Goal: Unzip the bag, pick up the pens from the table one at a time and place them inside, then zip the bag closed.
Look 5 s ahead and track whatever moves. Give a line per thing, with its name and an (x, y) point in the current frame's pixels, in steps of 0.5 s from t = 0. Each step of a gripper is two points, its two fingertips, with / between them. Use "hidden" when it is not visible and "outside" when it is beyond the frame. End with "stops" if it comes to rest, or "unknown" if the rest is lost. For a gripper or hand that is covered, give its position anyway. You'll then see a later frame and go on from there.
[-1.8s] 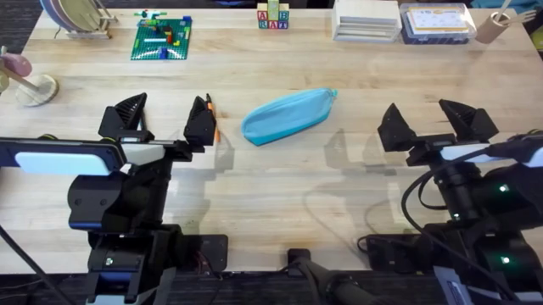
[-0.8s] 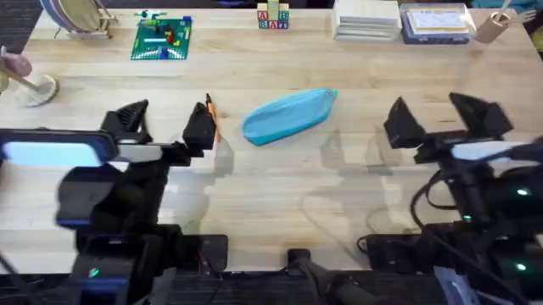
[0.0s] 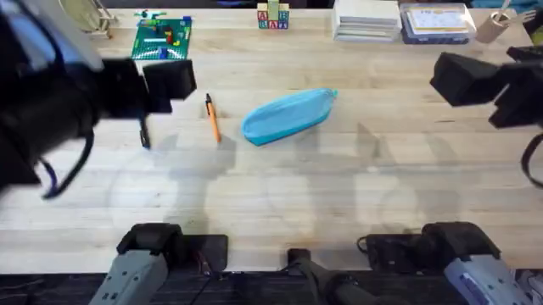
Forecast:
robot's left gripper: (117, 71)/(177, 69) (134, 63)/(187, 61) (145, 74)/(194, 73) (185, 69)/(222, 89) (221, 68)/(239, 98) (237, 91)/(243, 118) (241, 100)/(246, 123) (259, 102)/(257, 133) (259, 102)/(257, 134) (258, 116)/(258, 117) (258, 116)/(258, 117)
robot's right gripper: (447, 50)/(513, 46) (405, 68)/(455, 65) (395, 73)/(442, 71) stops

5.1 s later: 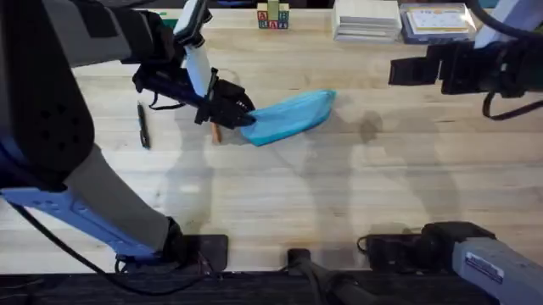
robot's right gripper: (396, 72)/(443, 70) (377, 87)/(417, 76) (378, 93)/(414, 71) (378, 94)/(414, 68) (379, 96)/(414, 69) (380, 92)/(415, 64) (379, 89)/(413, 56) (365, 93)/(383, 56) (373, 77)/(378, 40) (374, 84)/(371, 41) (375, 84)/(370, 40)

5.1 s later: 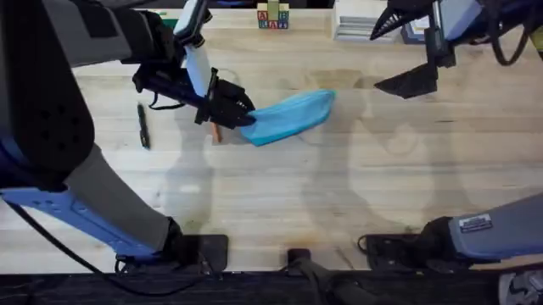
robot's right gripper: (375, 84)/(370, 40) (372, 88)/(365, 46) (368, 93)/(361, 55) (364, 97)/(357, 61) (360, 98)/(353, 64) (352, 96)/(347, 61) (341, 105)/(333, 73) (333, 107)/(325, 76) (333, 107)/(325, 76) (333, 108)/(326, 80) (330, 99)/(328, 91)

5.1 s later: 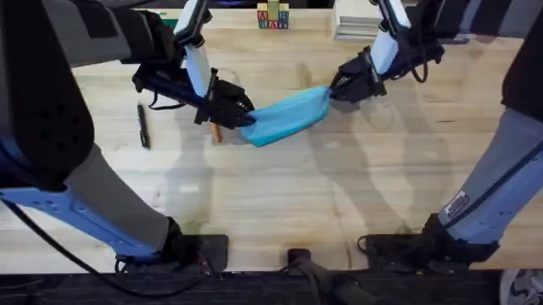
robot's right gripper: (330, 96)/(329, 94) (329, 94)/(329, 94) (332, 103)/(327, 85) (330, 101)/(326, 86) (327, 93)/(327, 93) (328, 97)/(328, 97) (331, 98)/(331, 98) (335, 92)/(335, 92) (335, 93)/(335, 93) (322, 100)/(322, 100) (320, 102)/(320, 102)

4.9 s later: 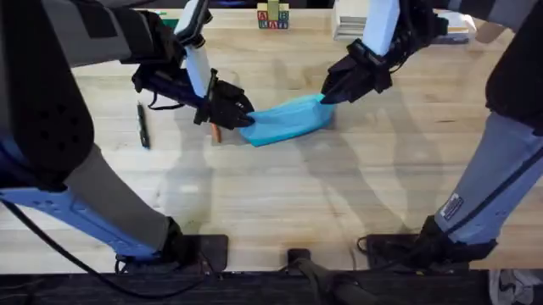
robot's left gripper: (257, 118)/(257, 118) (257, 118)/(257, 118) (257, 118)/(257, 118) (257, 118)/(257, 118) (257, 118)/(257, 118) (257, 118)/(257, 118) (257, 118)/(257, 118) (256, 117)/(256, 117) (257, 114)/(256, 120) (257, 102)/(255, 134) (253, 102)/(250, 134)
robot's right gripper: (321, 101)/(321, 101) (306, 109)/(306, 109) (290, 116)/(290, 116) (271, 121)/(271, 121) (257, 124)/(257, 124) (253, 124)/(253, 124) (253, 124)/(252, 123) (262, 143)/(236, 110) (263, 143)/(237, 111) (299, 104)/(277, 64) (333, 83)/(316, 40)

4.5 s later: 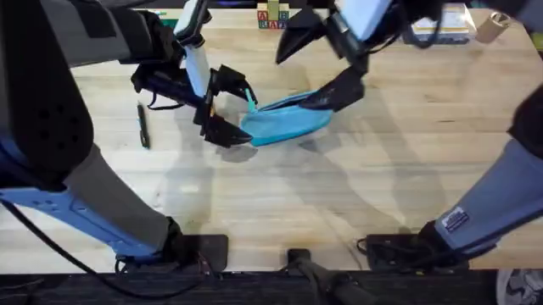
robot's left gripper: (257, 102)/(255, 134) (253, 102)/(250, 134) (235, 79)/(236, 122) (201, 61)/(227, 109) (189, 66)/(226, 103) stops
robot's right gripper: (299, 104)/(277, 64) (333, 83)/(316, 40) (355, 94)/(336, 43) (374, 96)/(360, 41) (379, 99)/(373, 51) (375, 70)/(375, 69) (368, 69)/(368, 68) (351, 71)/(351, 71) (339, 77)/(339, 77) (325, 88)/(324, 88) (322, 96)/(322, 96)

